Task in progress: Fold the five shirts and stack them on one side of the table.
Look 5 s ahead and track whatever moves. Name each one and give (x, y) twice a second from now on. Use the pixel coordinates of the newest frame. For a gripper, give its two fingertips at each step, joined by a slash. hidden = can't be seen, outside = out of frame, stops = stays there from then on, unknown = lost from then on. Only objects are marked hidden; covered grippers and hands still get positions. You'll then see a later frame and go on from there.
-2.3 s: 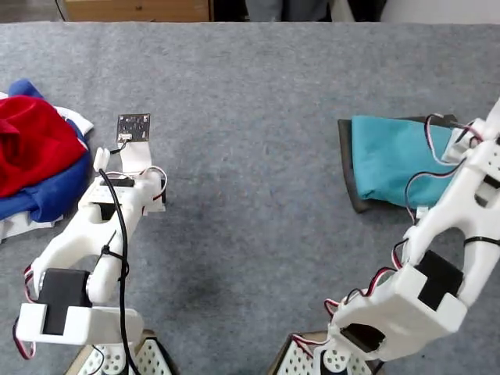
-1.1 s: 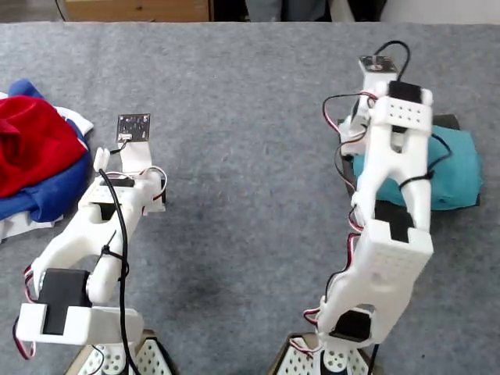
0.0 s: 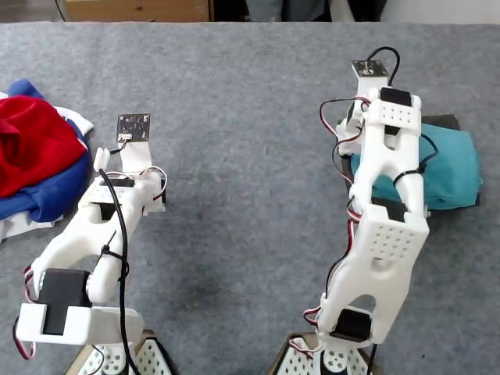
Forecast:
teal shirt: (416, 162) (415, 163) (413, 162) (396, 160) (383, 161) (378, 165) (378, 165) (378, 161) (376, 141) (373, 121) (376, 106)
right gripper: (354, 159)/(373, 161) (359, 159)/(371, 160) (360, 154)/(367, 155) (340, 153)/(347, 153) (350, 159)/(365, 161) (388, 166)/(416, 173) (396, 176)/(421, 182) (401, 176)/(422, 182) (399, 145)/(414, 149) (398, 113)/(405, 116) (403, 104)/(410, 106)

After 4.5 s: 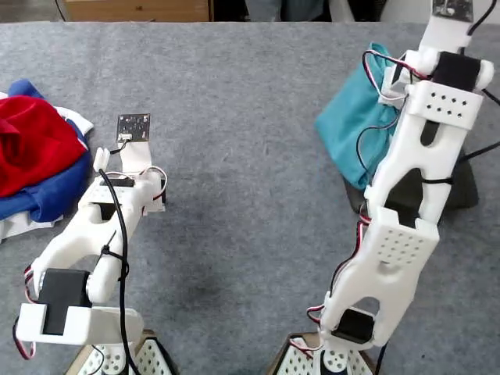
teal shirt: (373, 121) (376, 106) (390, 113) (421, 153) (420, 154) (354, 126) (274, 140) (261, 150) (268, 142) stops
left gripper: (145, 203)/(158, 203) (145, 203)/(158, 203) (182, 167)/(195, 170) (280, 148)/(292, 150) (293, 127)/(306, 127) (142, 99)/(155, 96) (26, 118)/(41, 108) (78, 120)/(104, 111) (164, 125)/(198, 120) (196, 147)/(229, 141) (203, 166)/(234, 154)
right gripper: (398, 113)/(405, 116) (403, 104)/(410, 106) (422, 120)/(429, 123) (464, 173)/(471, 176) (450, 175)/(457, 178) (367, 134)/(374, 136) (287, 127)/(294, 126) (300, 137)/(307, 136) (318, 139)/(325, 137) stops

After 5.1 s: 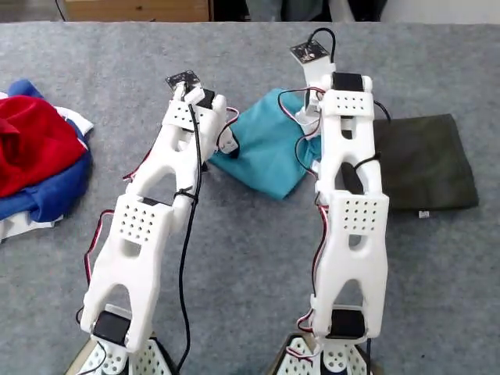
teal shirt: (268, 144) (269, 143) (266, 124) (313, 95) (391, 132) (409, 150) stops
left gripper: (205, 170)/(235, 156) (212, 158)/(228, 152) (212, 125)/(219, 123) (255, 102)/(262, 101) (328, 137)/(334, 135) (341, 151)/(348, 148) (296, 132)/(306, 130) (240, 107)/(253, 105) (160, 112)/(174, 109) (64, 137)/(77, 131) (21, 135)/(32, 129)
right gripper: (317, 141)/(324, 140) (316, 143)/(323, 141) (313, 132)/(320, 130) (362, 116)/(369, 116) (443, 151)/(450, 153) (453, 170)/(462, 173) (446, 165)/(460, 170) (439, 157)/(458, 162) (431, 139)/(451, 145) (421, 114)/(440, 120) (415, 97)/(433, 102)

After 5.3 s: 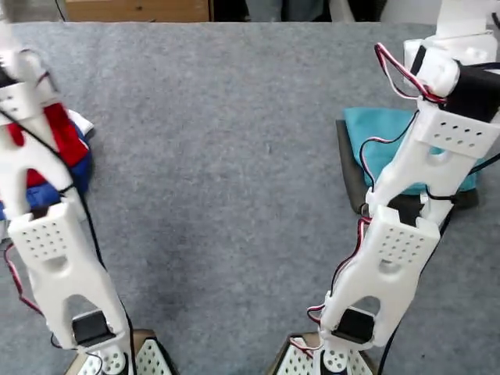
red shirt: (37, 137) (127, 143) (205, 217) (210, 244) (211, 249) (240, 211) (248, 205) (250, 209) (249, 209) (249, 209) (245, 209)
left gripper: (42, 109)/(50, 105) (223, 162)/(229, 164) (242, 296)/(241, 302) (139, 223)/(179, 250) (100, 223)/(130, 227) (101, 217)/(120, 220) (134, 225)/(152, 236) (173, 239)/(193, 257) (180, 241)/(196, 257) (179, 240)/(191, 250) (174, 231)/(182, 236)
right gripper: (413, 91)/(431, 97) (412, 95)/(430, 100) (373, 102)/(392, 105) (239, 146)/(257, 141) (207, 165)/(217, 161) (285, 136)/(292, 135) (308, 132)/(315, 131) (313, 136)/(320, 135) (312, 139)/(319, 138) (309, 141)/(316, 139) (305, 142)/(312, 140)

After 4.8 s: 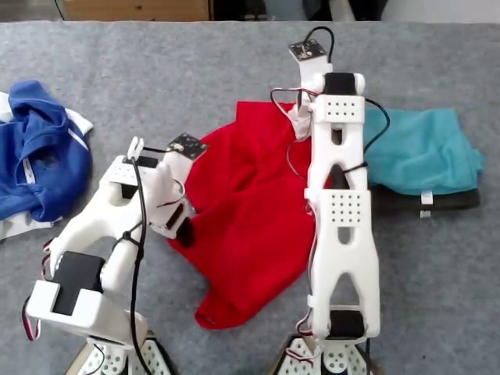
red shirt: (248, 209) (241, 206) (235, 192) (165, 195) (108, 199) (102, 199) (105, 199) (121, 203) (176, 223) (194, 233) (202, 238)
left gripper: (178, 240)/(187, 246) (167, 215)/(172, 219) (151, 174)/(156, 178) (67, 178)/(72, 183) outside outside outside (7, 211)/(11, 217) (38, 199)/(41, 206) (50, 202)/(52, 208) (42, 209)/(44, 216)
right gripper: (307, 142)/(314, 141) (303, 136)/(310, 135) (306, 110)/(314, 109) (319, 118)/(341, 118) (252, 157)/(274, 151) (230, 166)/(246, 160) (223, 167)/(234, 162) (235, 175)/(242, 172) (310, 217)/(317, 214) (336, 248)/(346, 244) (327, 232)/(349, 224)

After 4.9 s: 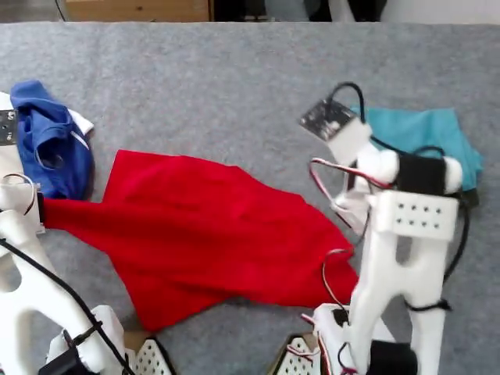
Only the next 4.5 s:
red shirt: (202, 238) (202, 239) (202, 239) (202, 239) (202, 239) (202, 239) (202, 239) (202, 239) (210, 239) (221, 245)
left gripper: (42, 209)/(45, 215) (40, 213)/(42, 219) (37, 215)/(39, 221) (36, 216)/(38, 222) (36, 216)/(38, 222) (39, 219)/(42, 225) (41, 220)/(43, 227) (41, 220)/(43, 227) (55, 215)/(58, 221) (97, 209)/(99, 215)
right gripper: (350, 238)/(373, 230) (237, 209)/(256, 197) (260, 222)/(270, 215) (278, 227)/(287, 220) (250, 215)/(264, 205) (249, 201)/(263, 193) (254, 196)/(267, 190) (238, 191)/(246, 187) (268, 200)/(275, 196) (312, 255)/(320, 251)

